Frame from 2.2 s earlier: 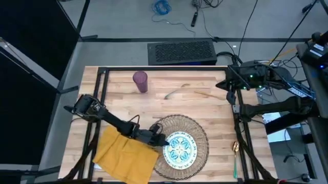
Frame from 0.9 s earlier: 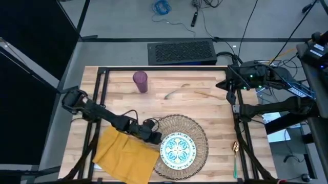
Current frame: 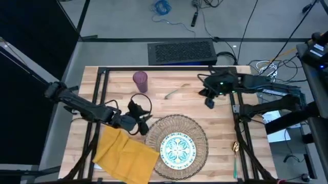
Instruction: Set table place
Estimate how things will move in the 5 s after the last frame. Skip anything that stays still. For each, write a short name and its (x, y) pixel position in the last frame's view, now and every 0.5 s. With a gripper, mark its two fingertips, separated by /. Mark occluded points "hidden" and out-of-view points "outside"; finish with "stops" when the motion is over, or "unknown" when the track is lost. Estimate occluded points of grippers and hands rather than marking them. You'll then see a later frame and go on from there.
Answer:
yellow cloth napkin: (126, 156) (126, 156) (126, 156) (126, 156) (126, 156) (126, 156) (126, 156) (126, 156) (129, 152) (135, 145) (141, 137)
left gripper: (152, 116)/(149, 120) (144, 113)/(147, 118) (138, 114)/(139, 119) (136, 115)/(137, 120) (135, 116)/(136, 120) (133, 116)/(134, 121) (134, 117)/(134, 122) (134, 117)/(134, 122) (134, 116)/(134, 121) (133, 118)/(134, 122) (132, 119)/(133, 124)
right gripper: (198, 93)/(199, 94) (176, 109)/(176, 111) (158, 130)/(159, 134) (155, 136)/(156, 140) (153, 142)/(154, 147) (151, 149)/(152, 153) (153, 154)/(155, 157) (154, 153)/(155, 155) (155, 143)/(156, 145) (160, 131)/(161, 133) (165, 120)/(166, 122)

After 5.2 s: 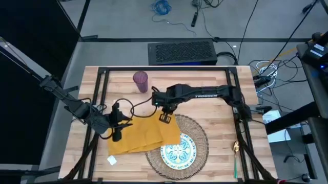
left gripper: (132, 120)/(133, 124) (140, 123)/(140, 128) (147, 127)/(148, 132) (155, 131)/(155, 135) (153, 132)/(154, 136) (152, 130)/(151, 135) (151, 132)/(151, 137) stops
right gripper: (167, 115)/(168, 117) (169, 122)/(170, 126) (172, 130)/(173, 134) (174, 137)/(176, 143) (175, 137)/(178, 142) (176, 137)/(178, 141) (175, 135)/(176, 139) (175, 135)/(176, 139) (175, 136)/(176, 138) stops

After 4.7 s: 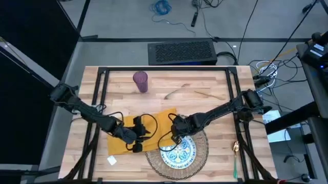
left gripper: (151, 133)/(151, 137) (150, 133)/(150, 138) (150, 133)/(150, 138) (150, 133)/(150, 138) (150, 133)/(150, 138) (150, 133)/(150, 138) (150, 135)/(150, 139) (142, 140)/(142, 144) (137, 144)/(138, 147) (136, 145)/(136, 148) (134, 145)/(134, 148)
right gripper: (174, 134)/(175, 136) (174, 135)/(175, 137) (174, 135)/(175, 137) (174, 136)/(175, 138) (175, 139)/(176, 141) (176, 140)/(177, 142) stops

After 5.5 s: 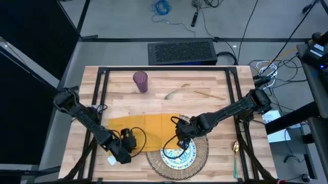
left gripper: (132, 146)/(132, 148) (130, 148)/(130, 150) (128, 150)/(128, 152) (128, 151)/(128, 153) (130, 149)/(131, 153) (140, 144)/(140, 148) (134, 119)/(136, 122) (130, 103)/(133, 106) (130, 100)/(132, 103) (131, 101)/(133, 104) (131, 102)/(134, 105)
right gripper: (177, 139)/(178, 141) (177, 139)/(178, 141) (177, 139)/(178, 141) (177, 139)/(178, 141) (177, 139)/(178, 142) (173, 136)/(176, 141) (164, 126)/(167, 132) (157, 129)/(161, 134) (161, 130)/(165, 134) (160, 131)/(163, 135) (159, 132)/(162, 136)

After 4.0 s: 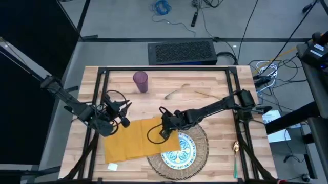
left gripper: (130, 100)/(132, 103) (131, 101)/(133, 104) (131, 102)/(134, 105) (132, 103)/(134, 106) (133, 104)/(135, 107) (133, 104)/(135, 107) stops
right gripper: (161, 130)/(165, 134) (160, 131)/(163, 135) (159, 132)/(162, 136) (158, 132)/(160, 135) (158, 128)/(160, 130) (158, 128)/(160, 130) (157, 133)/(158, 135) (154, 134)/(156, 137) stops

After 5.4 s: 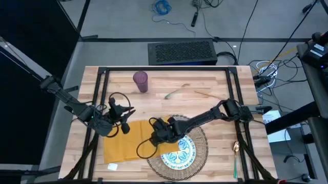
yellow cloth napkin: (140, 139) (140, 139) (140, 139) (138, 139) (133, 140) (129, 141) (126, 142) (123, 142) stops
left gripper: (134, 107)/(136, 110) (134, 107)/(136, 110) (135, 108)/(136, 111) (135, 108)/(137, 111) (134, 109)/(136, 112) (134, 109)/(135, 112) (133, 108)/(134, 112) (132, 116)/(133, 120) (131, 132)/(131, 135) (129, 151)/(130, 155) (132, 152)/(133, 156)
right gripper: (153, 137)/(155, 141) (154, 142)/(156, 145) (154, 143)/(156, 145) (151, 143)/(152, 145) (144, 140)/(145, 142) (139, 140)/(141, 142) (134, 140)/(136, 143) (150, 128)/(153, 131) (177, 108)/(179, 113) (190, 95)/(192, 103) (189, 95)/(192, 104)

